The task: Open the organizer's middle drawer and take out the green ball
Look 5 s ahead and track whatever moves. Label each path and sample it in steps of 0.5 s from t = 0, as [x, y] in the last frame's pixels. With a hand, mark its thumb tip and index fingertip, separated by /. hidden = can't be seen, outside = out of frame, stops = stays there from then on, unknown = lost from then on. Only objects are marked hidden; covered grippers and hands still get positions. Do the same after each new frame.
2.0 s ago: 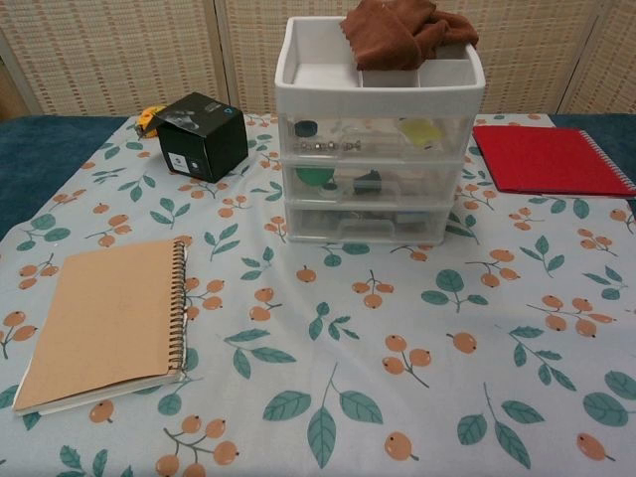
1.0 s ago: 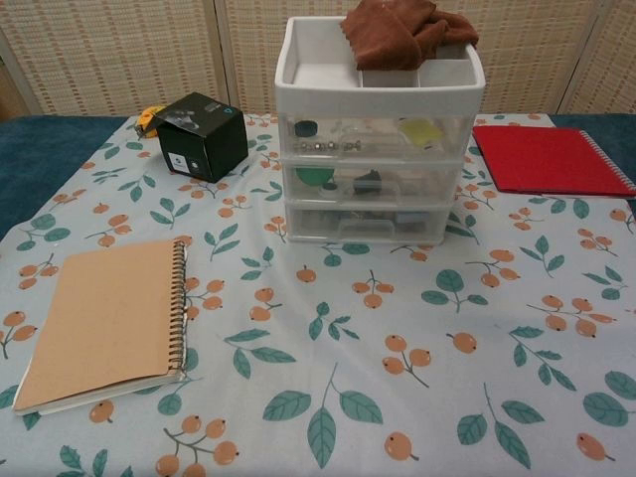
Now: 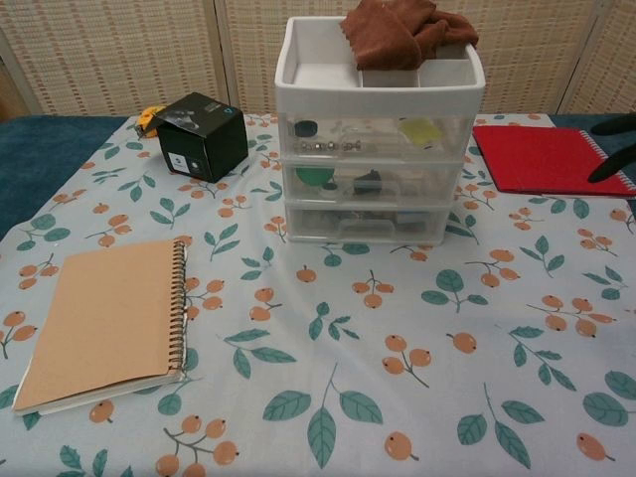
green ball: [315, 168] [315, 168] [315, 168] [315, 168] [315, 168] [313, 167] [311, 167] [310, 173] [308, 182] stops
clear plastic drawer: [371, 175] [371, 175] [371, 175] [371, 175] [371, 175] [369, 174] [368, 175] [367, 182] [367, 191] stops
black and silver robot hand: [590, 180]/[592, 130] [500, 235]/[480, 160] [440, 260]/[406, 189] [392, 250]/[370, 190] [373, 253]/[353, 197] [362, 253]/[342, 197] [357, 254]/[335, 200] [360, 264]/[333, 210] [368, 284]/[335, 224] [385, 294]/[347, 218] [416, 265]/[368, 181]

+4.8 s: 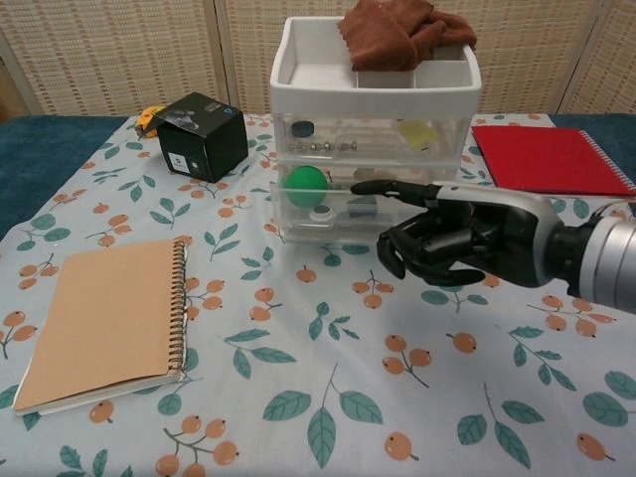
green ball: [306, 187] [306, 187] [303, 199] [300, 212] [302, 227] stops
clear plastic drawer: [367, 195] [367, 195] [366, 206] [366, 219] [368, 233] stops
black and silver robot hand: [401, 276]/[352, 189] [437, 247]/[392, 170] [443, 261]/[387, 202] [450, 277]/[383, 231] [460, 302]/[386, 238] [476, 274]/[398, 181] [423, 192]/[381, 159] [380, 200]/[348, 180] [348, 228]/[315, 202] [336, 238]/[290, 203] [328, 241]/[284, 205]

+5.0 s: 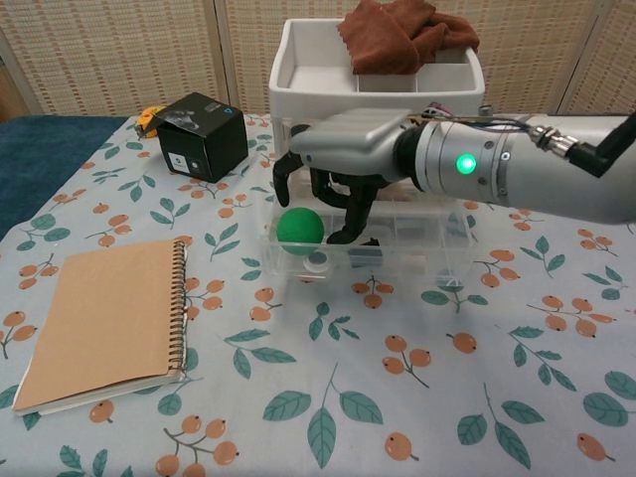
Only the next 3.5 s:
green ball: [300, 231] [299, 232] [294, 226] [309, 173] [482, 176] [531, 238] [473, 259] [469, 245]
black and silver robot hand: [328, 241]/[284, 205] [320, 243]/[286, 212] [312, 236]/[281, 206] [329, 188]/[296, 149] [505, 194]/[471, 150] [552, 255]/[520, 216] [496, 263]/[465, 221] [573, 206]/[528, 131]

